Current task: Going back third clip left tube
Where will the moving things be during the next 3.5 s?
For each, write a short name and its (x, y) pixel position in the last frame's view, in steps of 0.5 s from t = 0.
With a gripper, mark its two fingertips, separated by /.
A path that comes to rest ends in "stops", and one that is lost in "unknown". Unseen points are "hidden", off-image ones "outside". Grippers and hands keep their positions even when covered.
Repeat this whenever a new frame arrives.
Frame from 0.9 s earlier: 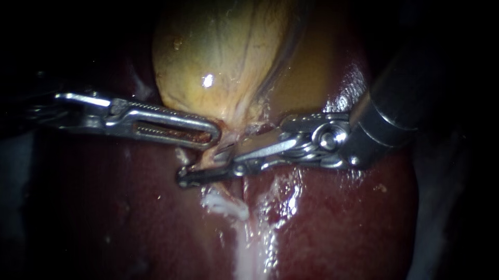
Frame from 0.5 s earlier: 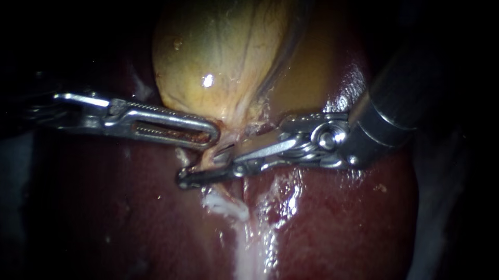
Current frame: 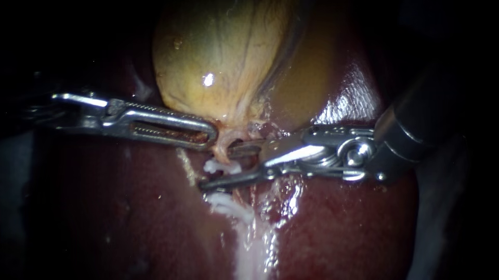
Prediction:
right gripper: (200, 187)/(230, 150) (226, 194)/(236, 159) (222, 198)/(233, 159) (206, 205)/(233, 165) (209, 210)/(235, 170) (234, 213)/(243, 172) (268, 210)/(273, 164) (300, 194)/(299, 145)

